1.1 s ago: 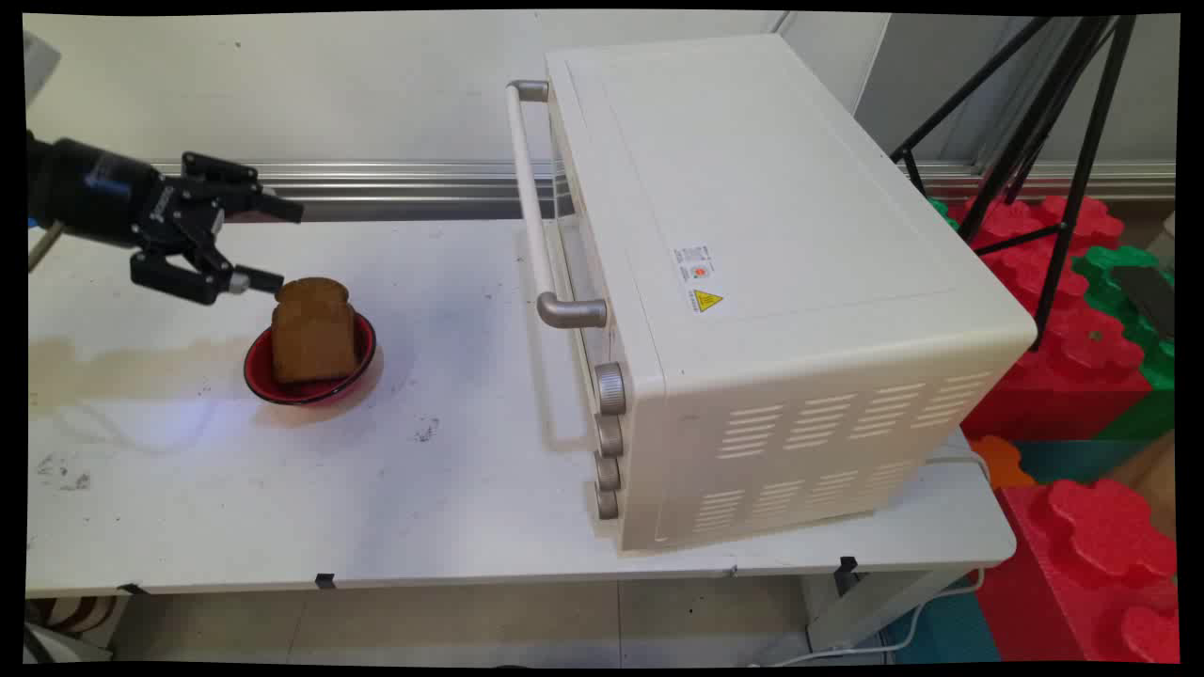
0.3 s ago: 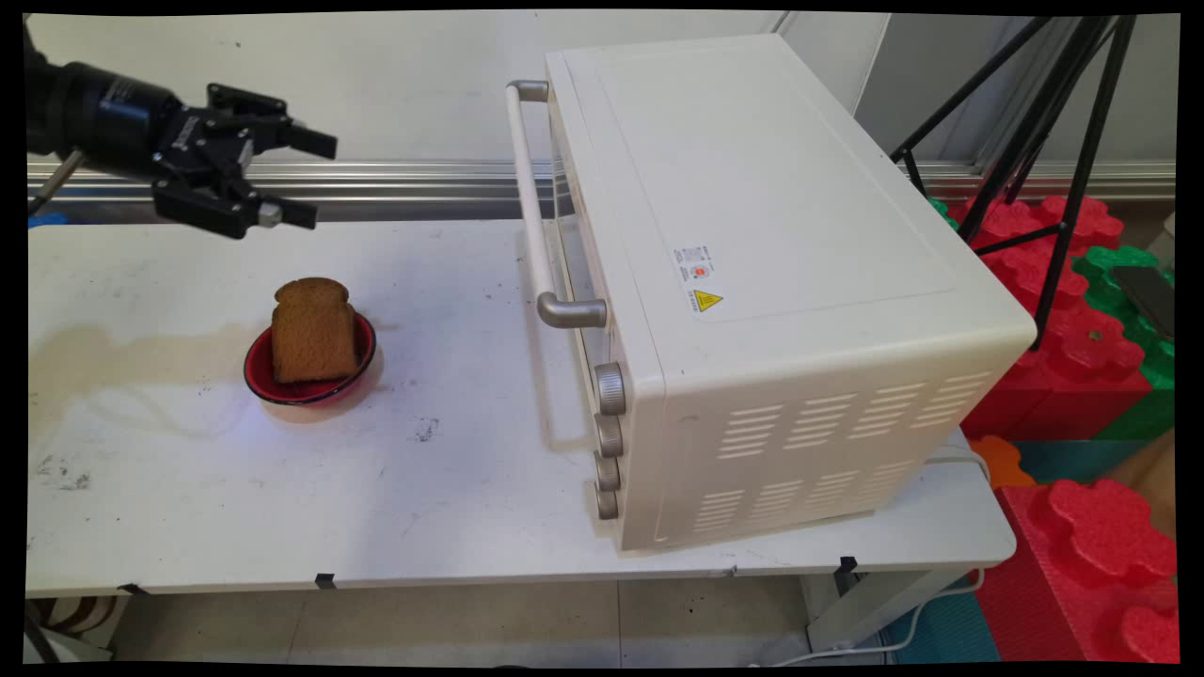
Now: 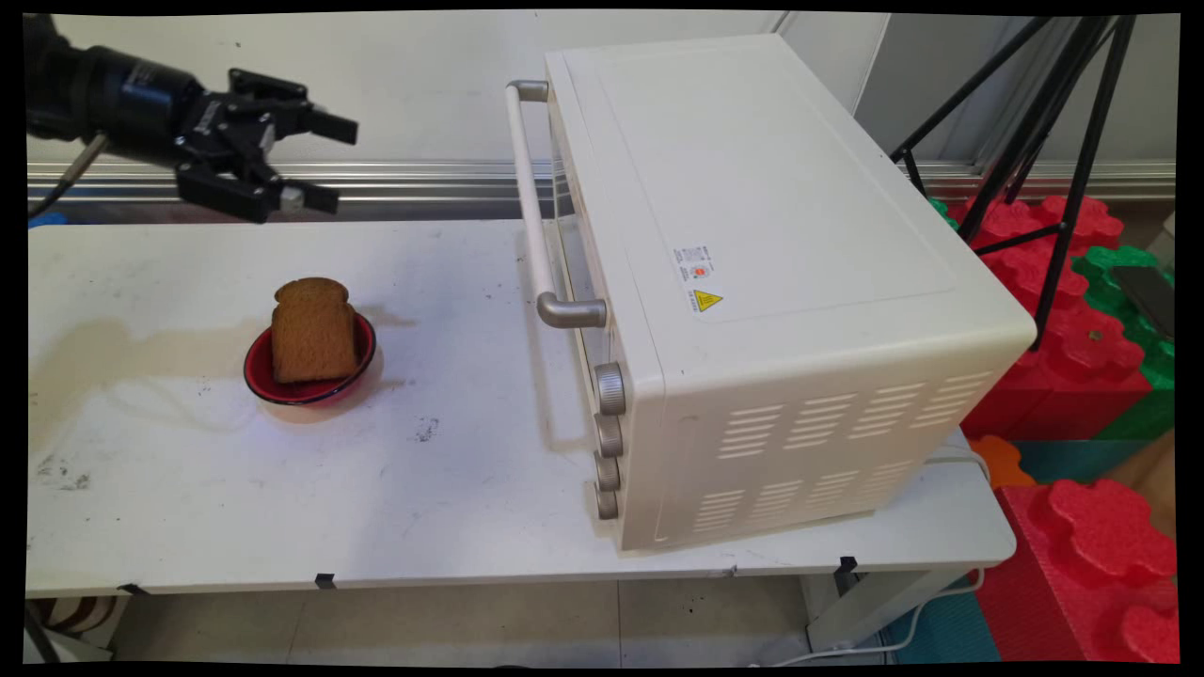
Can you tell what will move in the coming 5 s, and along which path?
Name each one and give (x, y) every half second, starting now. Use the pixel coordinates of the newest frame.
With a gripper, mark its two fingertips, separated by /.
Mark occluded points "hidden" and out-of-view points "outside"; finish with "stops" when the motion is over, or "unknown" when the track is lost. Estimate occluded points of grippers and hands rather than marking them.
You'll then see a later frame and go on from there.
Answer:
toaster oven glass door: (570, 273) (570, 273) (570, 273) (570, 273) (570, 273) (570, 273) (570, 273) (569, 273) (562, 274) (548, 277) (533, 282)
black two-finger gripper: (356, 134)/(337, 201) (406, 112)/(391, 179) (463, 105)/(453, 169) (506, 114)/(500, 176) (534, 133)/(530, 176) (549, 156)/(545, 173) (558, 172)/(554, 185) (562, 184)/(558, 196) (552, 197)/(547, 207) (529, 213)/(523, 223) (496, 230)/(492, 241)

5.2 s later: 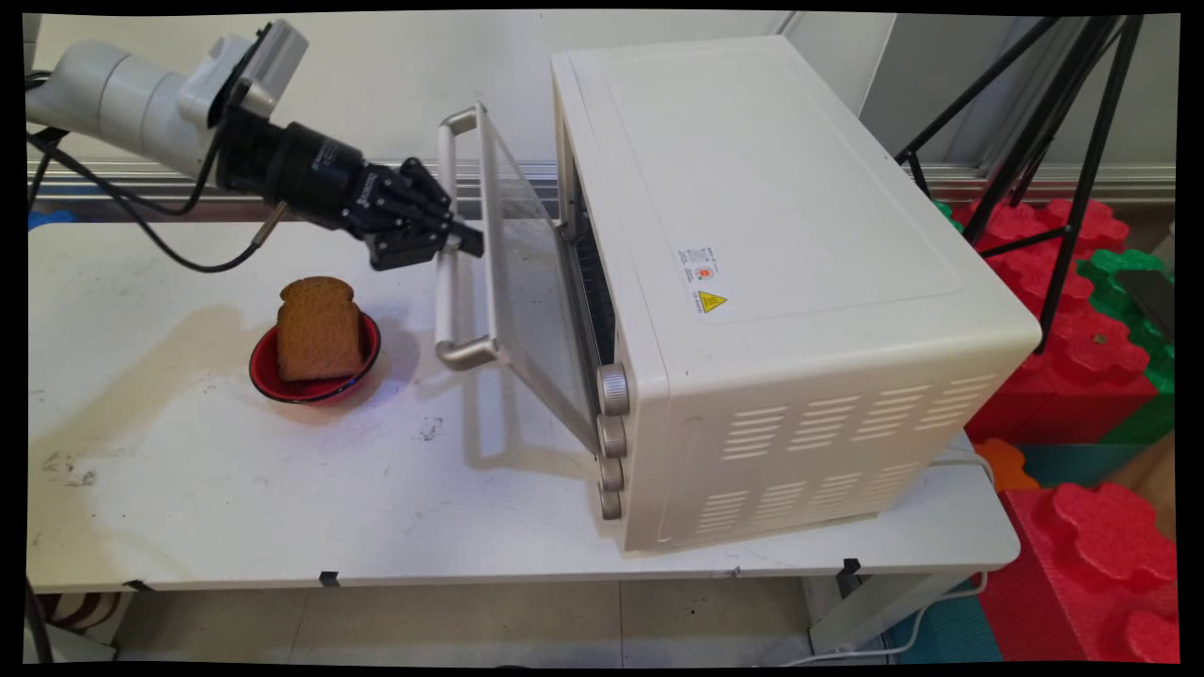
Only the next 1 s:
toaster oven glass door: (527, 284) (506, 295) (486, 307)
black two-finger gripper: (484, 237)/(480, 248) (451, 264)/(446, 276) (418, 292)/(413, 303)

